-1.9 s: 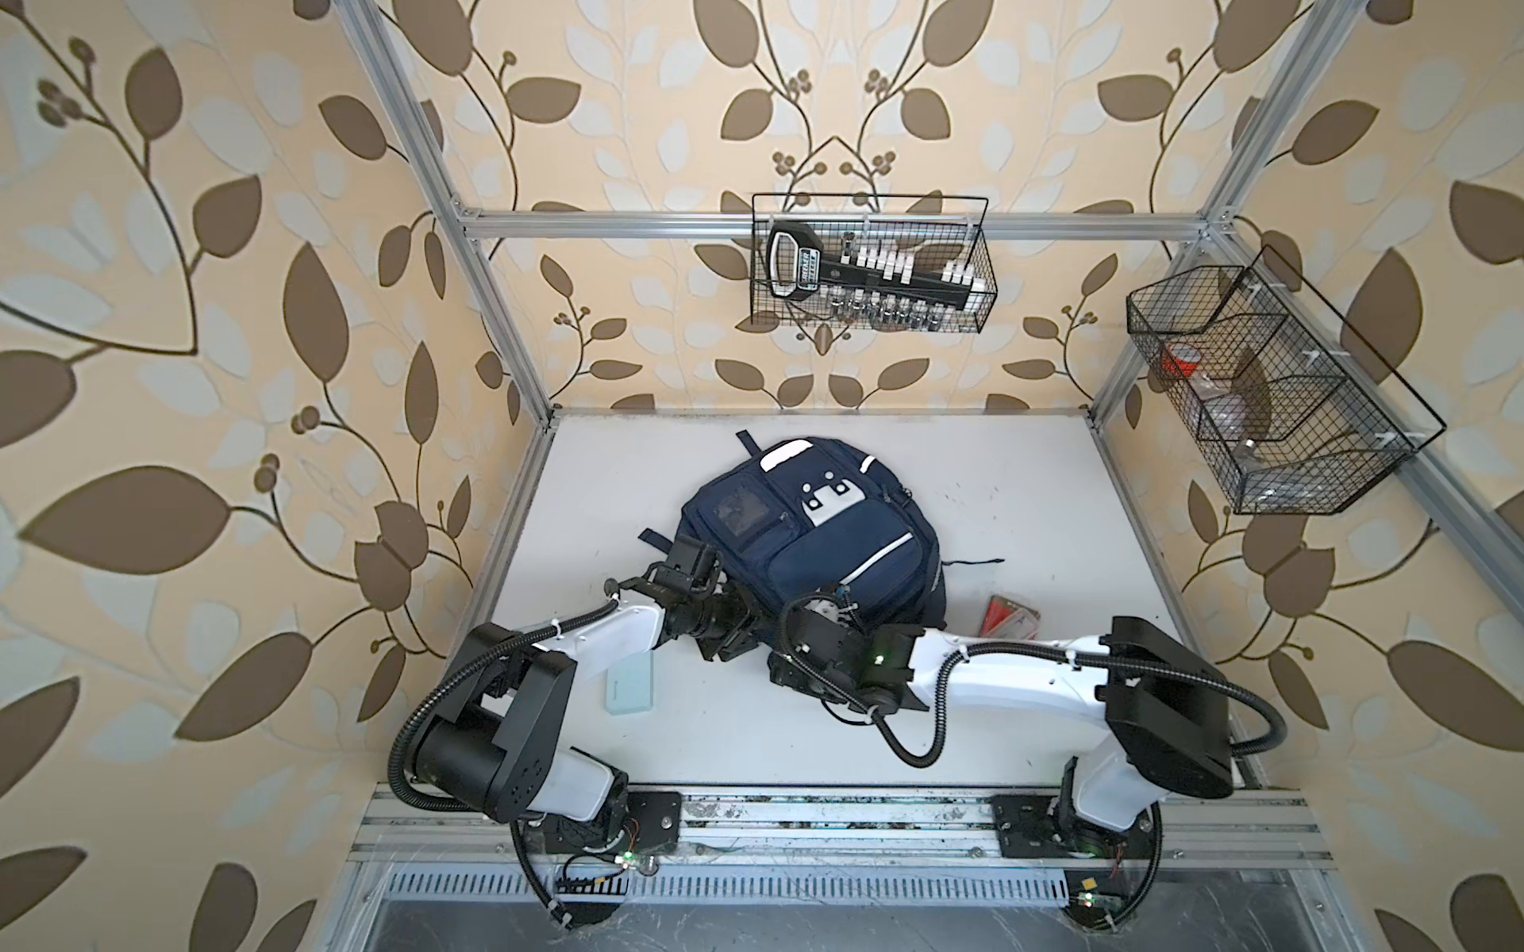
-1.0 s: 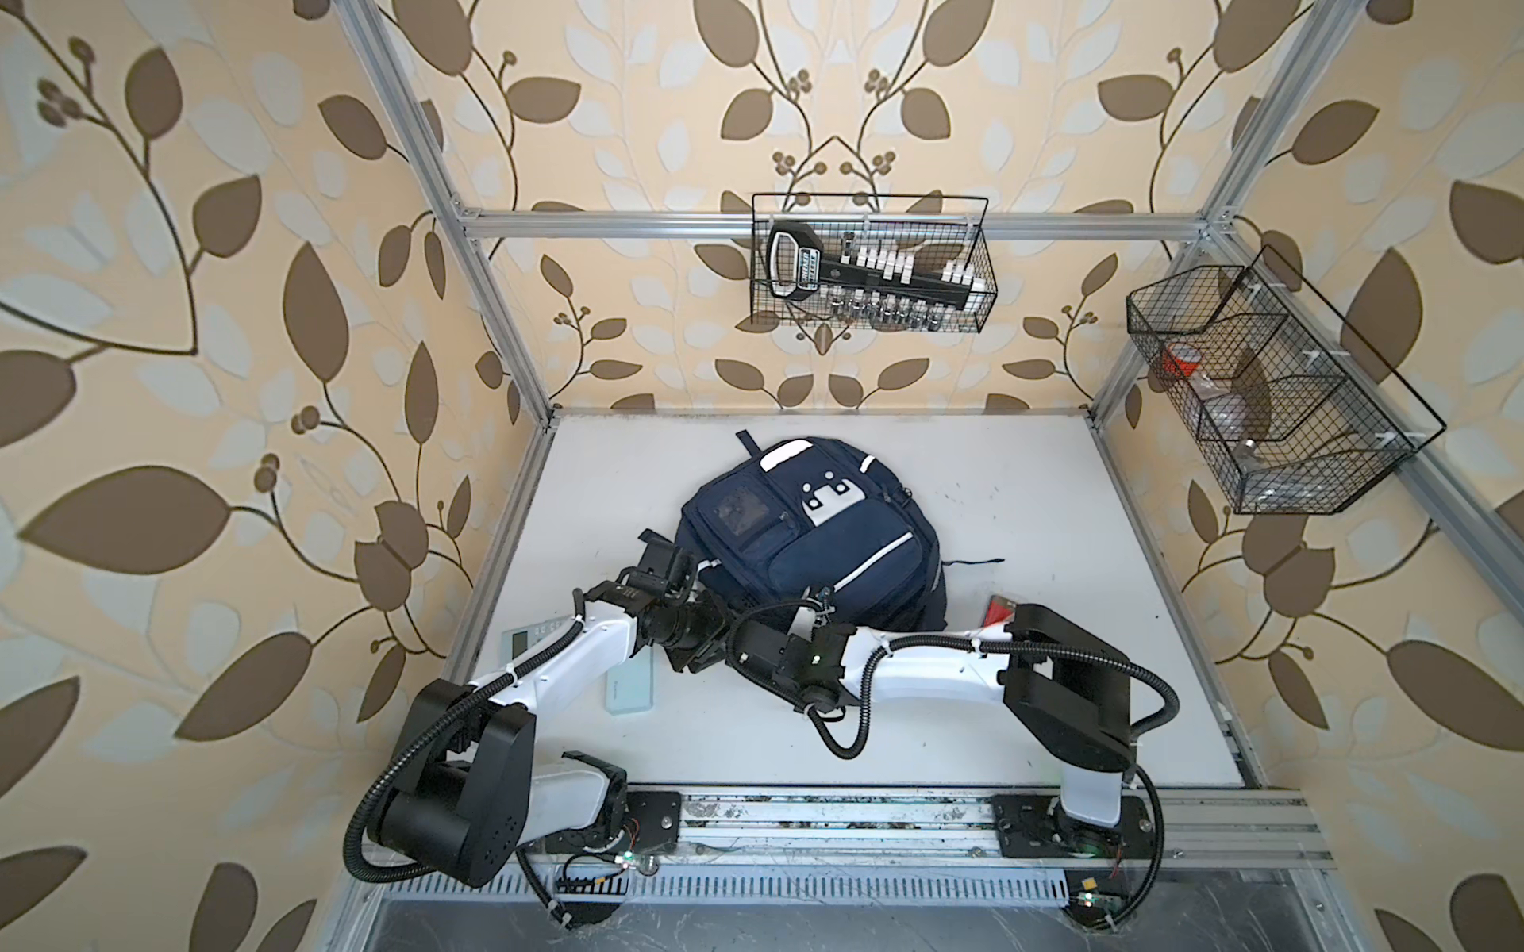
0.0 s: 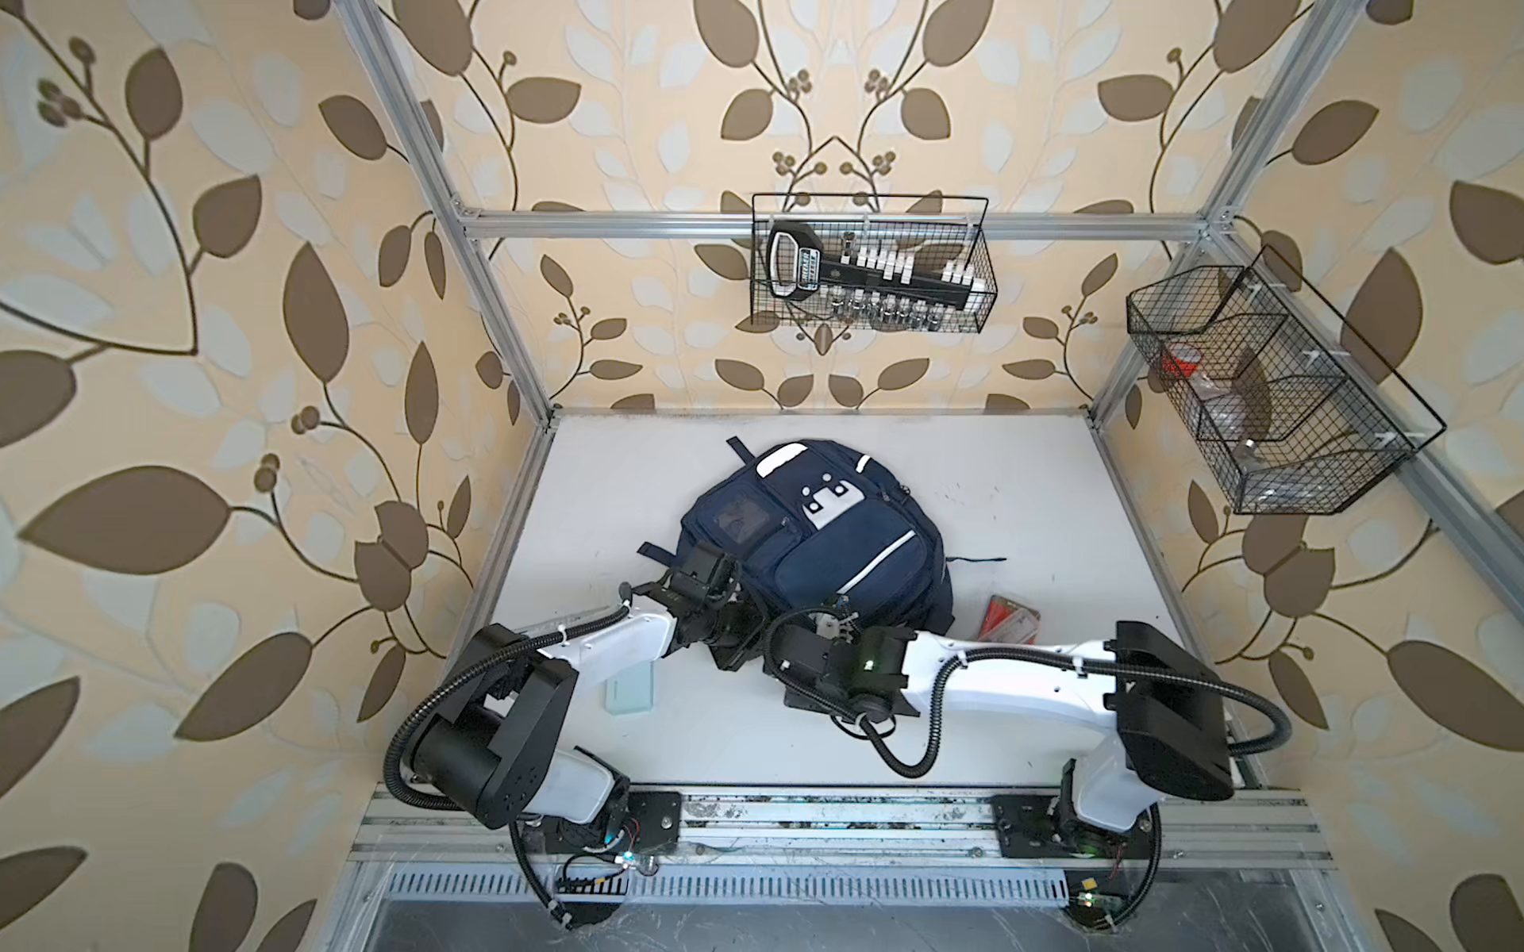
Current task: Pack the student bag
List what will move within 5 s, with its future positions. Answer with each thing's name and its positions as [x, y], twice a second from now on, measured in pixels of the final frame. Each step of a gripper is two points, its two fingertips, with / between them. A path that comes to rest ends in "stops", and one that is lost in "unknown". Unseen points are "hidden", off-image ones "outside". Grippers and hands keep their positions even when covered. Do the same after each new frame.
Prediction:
robot's left gripper: [779, 641]/[780, 640] [756, 633]/[756, 633] [784, 582]/[784, 582] [796, 564]/[796, 564] [800, 563]/[800, 562] [800, 576]/[801, 575] [799, 584]/[800, 583] [798, 588]/[799, 587] [798, 588]/[798, 588] [797, 591]/[798, 590] [762, 598]/[762, 597]
robot's right gripper: [809, 687]/[810, 688] [878, 707]/[896, 708] [762, 653]/[809, 651] [779, 603]/[831, 592] [812, 584]/[833, 580] [869, 595]/[871, 595] [846, 604]/[875, 603] [828, 591]/[844, 595] [824, 604]/[836, 608] [831, 602]/[832, 603] [894, 619]/[895, 620]

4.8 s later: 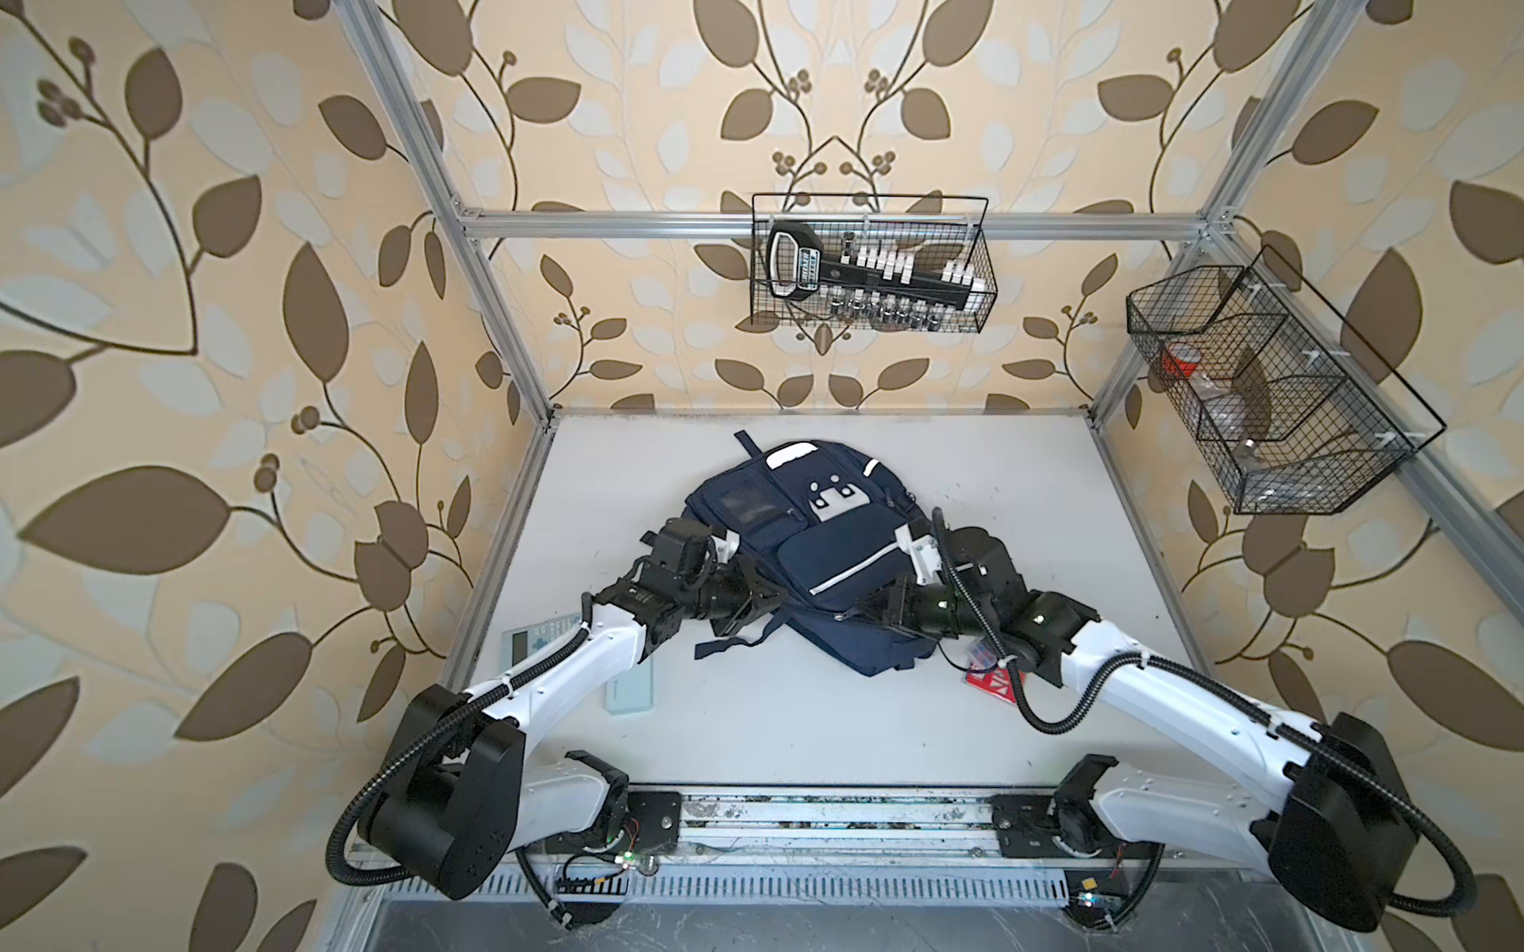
robot's left gripper: [785, 595]/[785, 594] [734, 600]/[734, 599] [747, 635]/[768, 609] [785, 642]/[790, 634] [770, 611]/[771, 611] [713, 607]/[714, 606] [713, 626]/[722, 613] [749, 612]/[771, 596] [758, 662]/[789, 634] [718, 595]/[746, 571] [748, 588]/[782, 568]
robot's right gripper: [858, 604]/[859, 604] [898, 625]/[899, 625] [841, 632]/[843, 632] [839, 634]/[840, 634] [911, 602]/[912, 603] [933, 583]/[934, 583] [928, 572]/[955, 584] [885, 541]/[903, 548] [892, 527]/[904, 530] [882, 598]/[911, 603] [862, 558]/[897, 558]

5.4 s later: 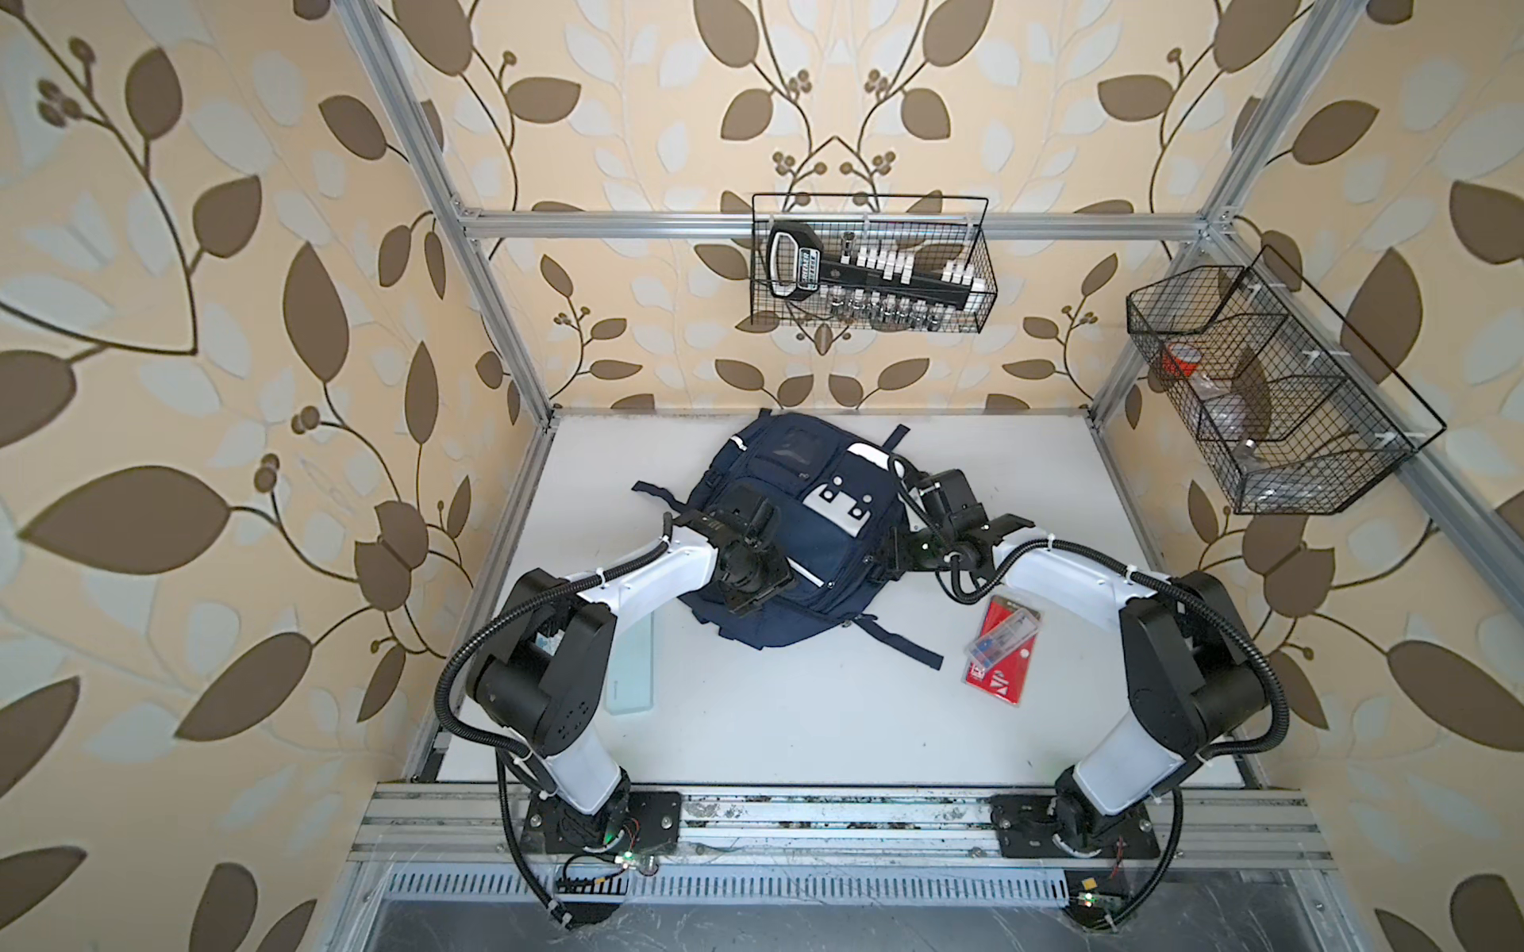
robot's left gripper: [764, 603]/[794, 584] [769, 574]/[797, 556] [766, 598]/[796, 577] [776, 592]/[796, 577] [789, 575]/[790, 574] stops

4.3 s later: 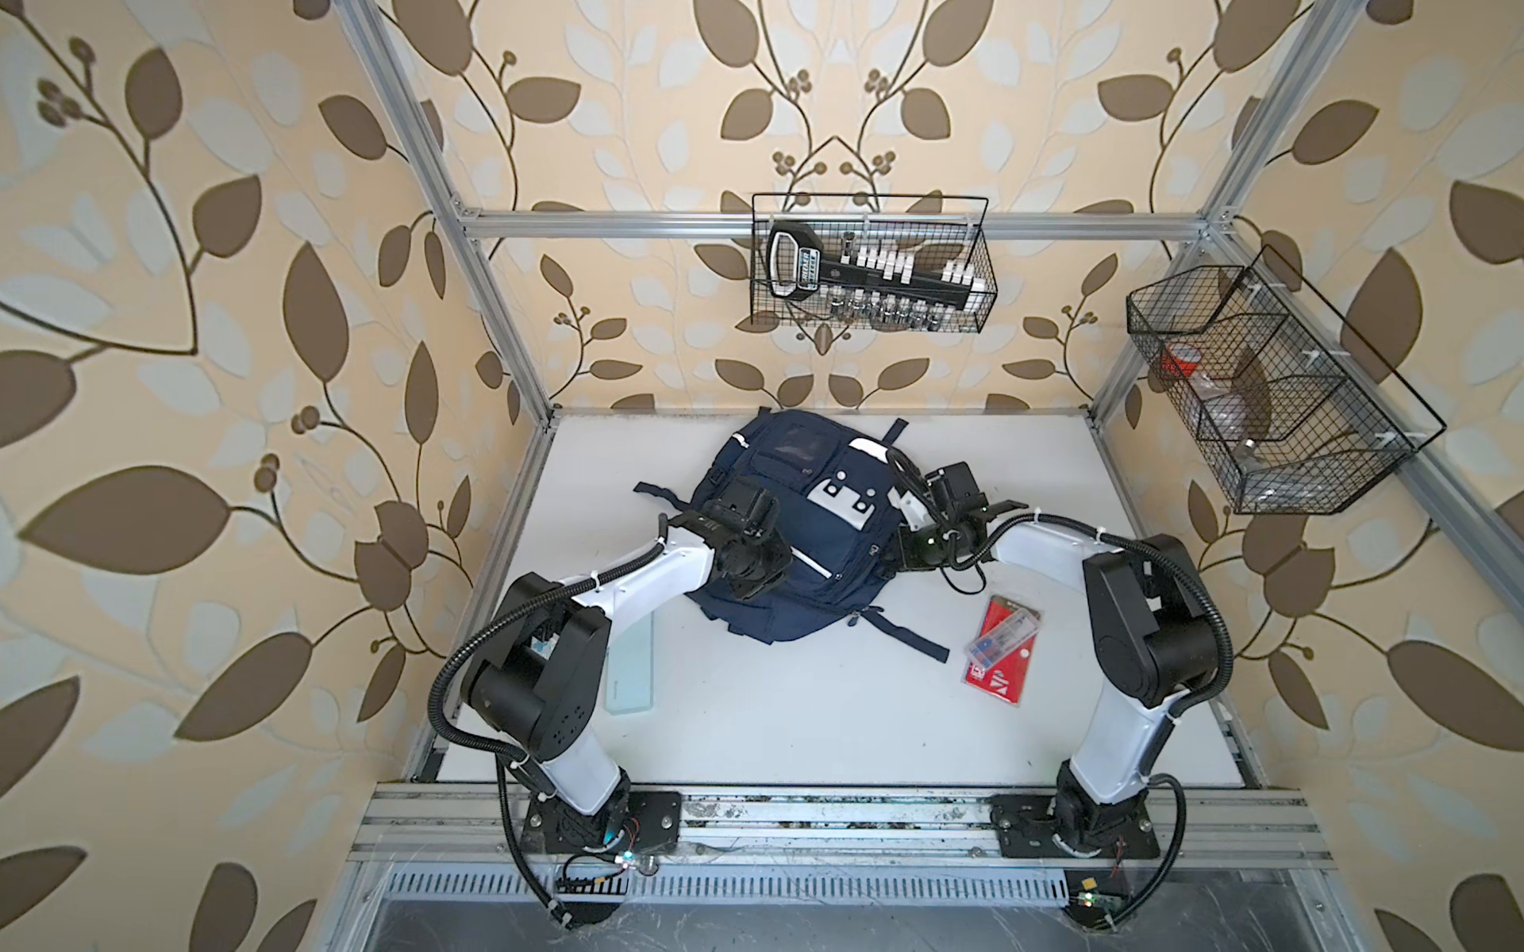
navy blue backpack: [798, 524] [816, 530] [835, 536] [843, 538] [845, 538] [840, 538] [829, 540] [832, 548] [840, 570] [850, 581] [857, 572]
robot's left gripper: [788, 576]/[789, 575] [788, 576]/[789, 575] [787, 586]/[788, 585] [800, 583]/[800, 582] [727, 518]/[748, 496] [723, 550]/[740, 531] [683, 542]/[702, 519] [719, 539]/[719, 539] [741, 576]/[741, 575] [739, 587]/[739, 586] [737, 598]/[764, 580]
robot's right gripper: [879, 559]/[888, 559] [878, 553]/[879, 553] [875, 584]/[876, 583] [826, 641]/[827, 640] [834, 627]/[836, 626] [833, 633]/[834, 632] [831, 637]/[832, 636] [834, 640]/[835, 640] [777, 633]/[778, 633] [749, 588]/[750, 588] [762, 565]/[783, 568]

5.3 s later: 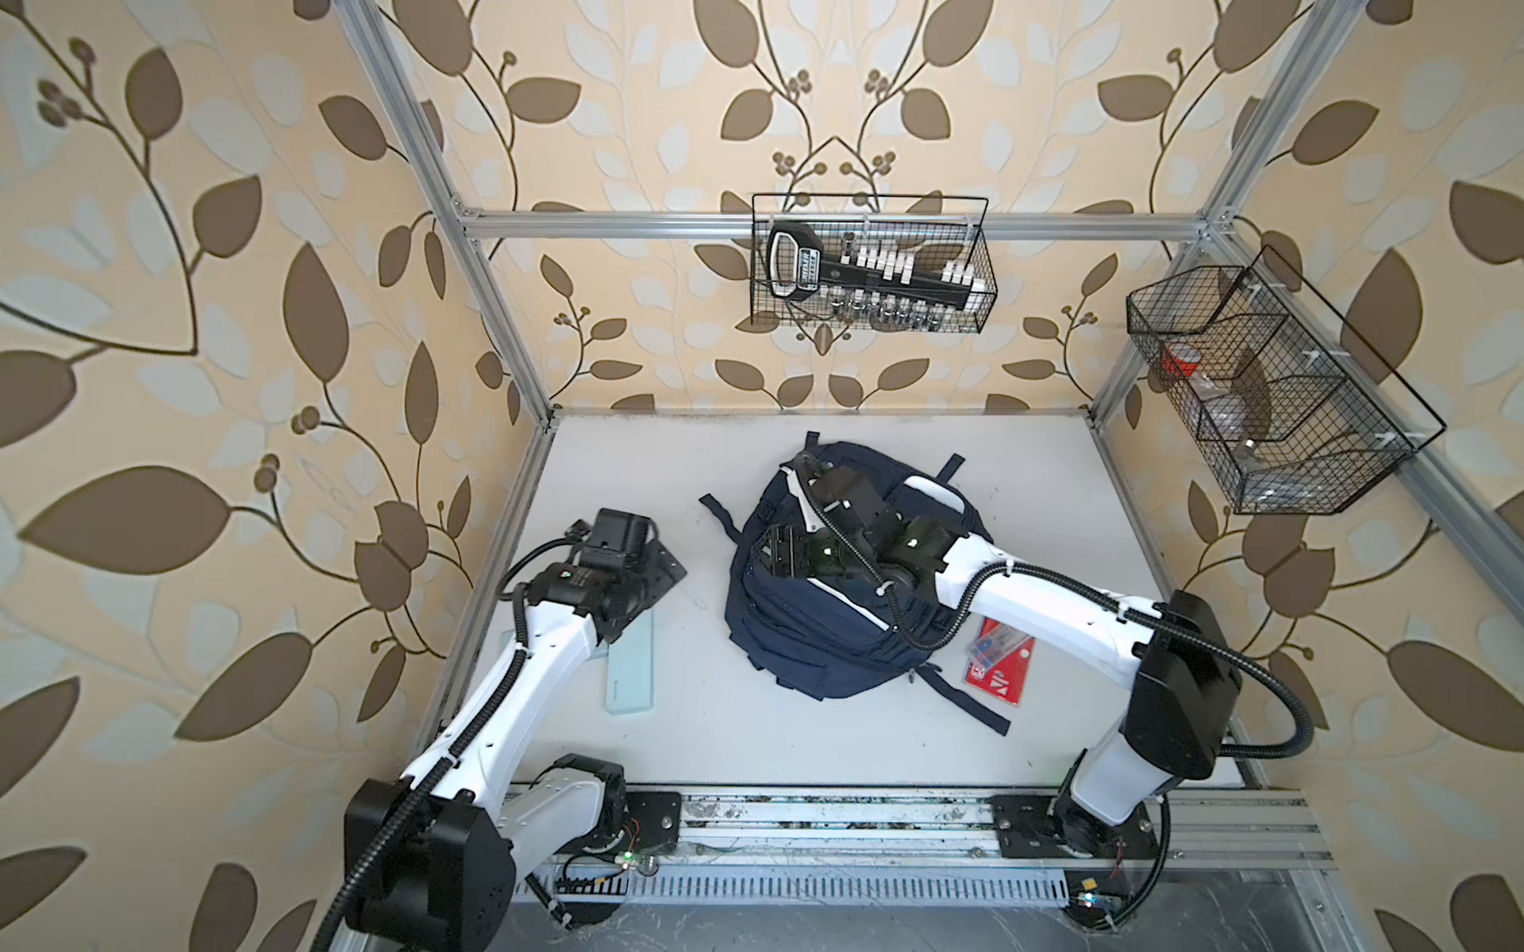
navy blue backpack: [855, 569] [855, 569] [855, 569] [855, 569] [855, 569] [859, 563] [856, 554] [855, 550] [856, 550] [857, 550] [886, 532]
light blue pencil case: [629, 647] [636, 650] [644, 652] [650, 649] [660, 626] [673, 609] [734, 600] [794, 608] [798, 602] [802, 595] [822, 555]
pale blue calculator: [552, 640] [552, 640] [552, 640] [536, 647] [513, 655] stops
robot's left gripper: [627, 610]/[672, 568] [597, 675]/[633, 620] [638, 693]/[683, 650] [646, 679]/[674, 657] [650, 656]/[685, 637] [662, 630]/[700, 616] [724, 619]/[763, 619] [774, 640]/[811, 651] [751, 685]/[788, 692] [787, 621]/[825, 621] [812, 576]/[853, 559]
robot's right gripper: [754, 553]/[792, 551] [752, 633]/[792, 622] [770, 612]/[809, 603] [831, 620]/[868, 602] [816, 623]/[850, 599] [824, 619]/[846, 605] [827, 544]/[828, 544] [827, 511]/[828, 511] [825, 512]/[826, 511] [820, 520]/[821, 520] [840, 518]/[840, 518]

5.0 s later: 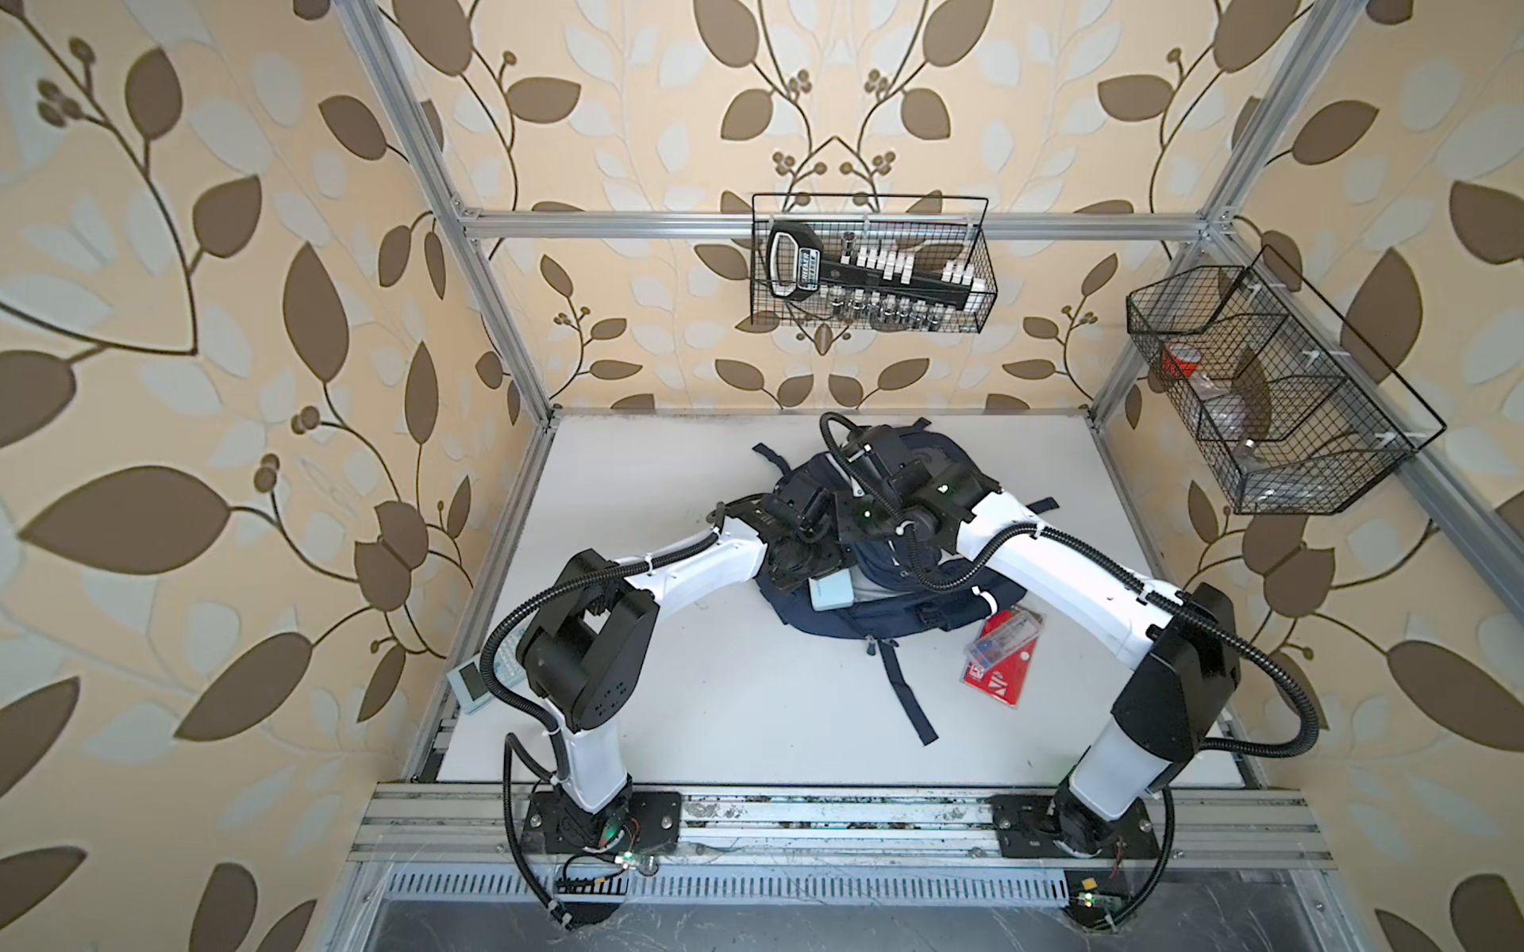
navy blue backpack: [888, 531] [883, 547] [882, 551] [878, 554] stops
pale blue calculator: [505, 659] [505, 659] [505, 659] [505, 659] [508, 659] [510, 659] [512, 659] [514, 657] [525, 650] [592, 626] [681, 607]
robot's left gripper: [809, 578]/[856, 558] [793, 599]/[835, 574] [792, 637]/[793, 636] [824, 636]/[825, 636] [810, 627]/[834, 617] [604, 665]/[652, 614] [478, 692]/[501, 627] [457, 706]/[485, 647] [459, 707]/[487, 654] [541, 644]/[577, 605] [635, 629]/[680, 603]
robot's right gripper: [840, 519]/[841, 519] [832, 530]/[833, 530] [828, 537]/[829, 537] [822, 542]/[823, 542] [826, 540]/[827, 540] [805, 571]/[844, 567] [786, 611]/[828, 597] [806, 620]/[846, 607] [807, 621]/[848, 608] [839, 582]/[878, 577] [809, 615]/[848, 606]

